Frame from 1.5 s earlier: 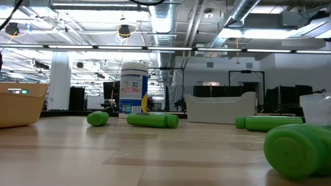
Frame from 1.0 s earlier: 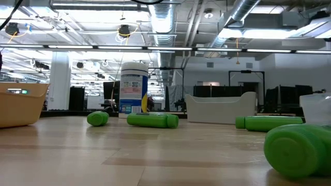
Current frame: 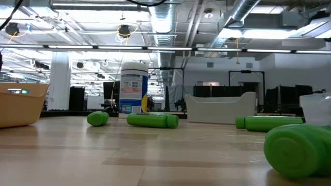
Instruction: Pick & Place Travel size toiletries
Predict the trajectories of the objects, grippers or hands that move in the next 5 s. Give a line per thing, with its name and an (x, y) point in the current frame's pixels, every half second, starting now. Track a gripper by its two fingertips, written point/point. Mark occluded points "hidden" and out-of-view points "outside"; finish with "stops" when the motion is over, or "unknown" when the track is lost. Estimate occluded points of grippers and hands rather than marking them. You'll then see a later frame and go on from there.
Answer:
robot's left gripper: outside outside outside (56, 3)/(56, 2) outside outside outside outside outside outside outside
robot's right gripper: outside outside outside outside outside outside outside/(236, 10) (251, 71)/(244, 72) (239, 109)/(235, 108) (241, 128)/(238, 126) (240, 132)/(240, 131)

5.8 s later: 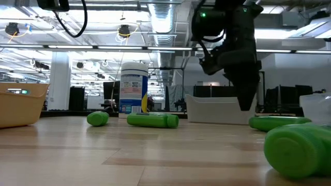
green travel-size bottle: (280, 124) (282, 124) (282, 124) (282, 124) (281, 124) (279, 124) (280, 124) (271, 116) (238, 86) (213, 78) (214, 102)
robot's right gripper: (244, 111)/(246, 111) (251, 130)/(261, 129) (240, 114)/(248, 117) (310, 61)/(274, 72) (324, 120)/(281, 120) (301, 106)/(264, 105) (301, 137)/(263, 133) (290, 136)/(267, 133) (233, 83)/(221, 83) (206, 76)/(207, 76) (213, 113)/(213, 111)

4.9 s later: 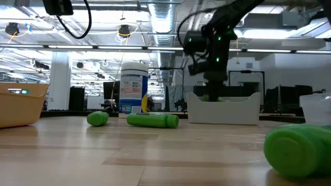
green travel-size bottle: (307, 151) (307, 151) (307, 151) (307, 151) (300, 148) (293, 146) (276, 139) (260, 122) (241, 97) (244, 79) (218, 71)
robot's left gripper: outside outside outside outside (112, 0)/outside outside outside outside outside (112, 0)/outside (113, 2)/outside
robot's right gripper: (210, 105)/(211, 104) (213, 122)/(213, 118) (207, 77)/(207, 80) (264, 21)/(229, 42) outside/(255, 85) outside/(274, 157) (308, 169)/(264, 157) (258, 134)/(237, 130) (244, 101)/(230, 100) (258, 87)/(246, 85) (213, 69)/(211, 68)

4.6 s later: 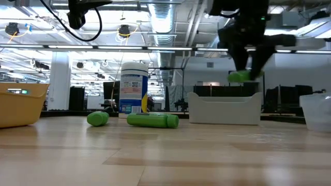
green travel-size bottle: (245, 76) (212, 70) hidden hidden hidden hidden hidden hidden hidden hidden hidden
green travel-size bottle: (158, 118) (158, 118) (158, 118) (158, 118) (158, 118) (158, 118) (158, 118) (159, 118) (163, 119) (164, 119) (173, 109)
robot's left gripper: (112, 0)/outside (113, 2)/outside (113, 3)/outside (113, 3)/outside (113, 3)/outside outside outside outside stops
robot's right gripper: (252, 82)/(241, 80) (212, 74)/(211, 73) (221, 104)/(218, 103) (224, 114)/(221, 113) (223, 107)/(222, 106) (176, 66)/(184, 72) (156, 87)/(168, 92) (152, 113)/(165, 112) (151, 119)/(163, 118) (153, 127)/(162, 125) (150, 108)/(156, 108)

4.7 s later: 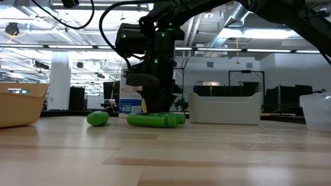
green travel-size bottle: (164, 118) (179, 103) (195, 88) (207, 81) (202, 93) (205, 97) hidden hidden hidden hidden hidden
robot's left gripper: outside outside outside outside outside outside outside outside (111, 34)/(102, 8) (110, 82)/(95, 76) (112, 109)/(95, 112)
robot's right gripper: (154, 125)/(160, 124) (152, 90)/(156, 91) (185, 62)/(190, 63) (196, 81)/(205, 84) (191, 95)/(202, 98) (198, 98)/(209, 100) (196, 98)/(208, 101) (194, 78)/(206, 82) (201, 31)/(209, 41) (200, 38)/(208, 48) (201, 41)/(209, 50)

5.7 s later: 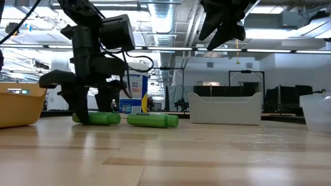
green travel-size bottle: (96, 118) (106, 95) (115, 71) (127, 38) (138, 16) (150, 8) (151, 3) (152, 1) stops
robot's left gripper: (104, 126)/(86, 129) (102, 124)/(92, 125) (113, 101)/(106, 101) (131, 39)/(131, 34) (142, 25)/(143, 18) (157, 10)/(159, 1) (159, 2)/outside outside outside stops
robot's right gripper: (201, 41)/(208, 50) (200, 41)/(207, 50) (193, 34)/(199, 43) (170, 6)/(176, 20) outside/(170, 13) outside/(167, 5) outside outside outside outside outside

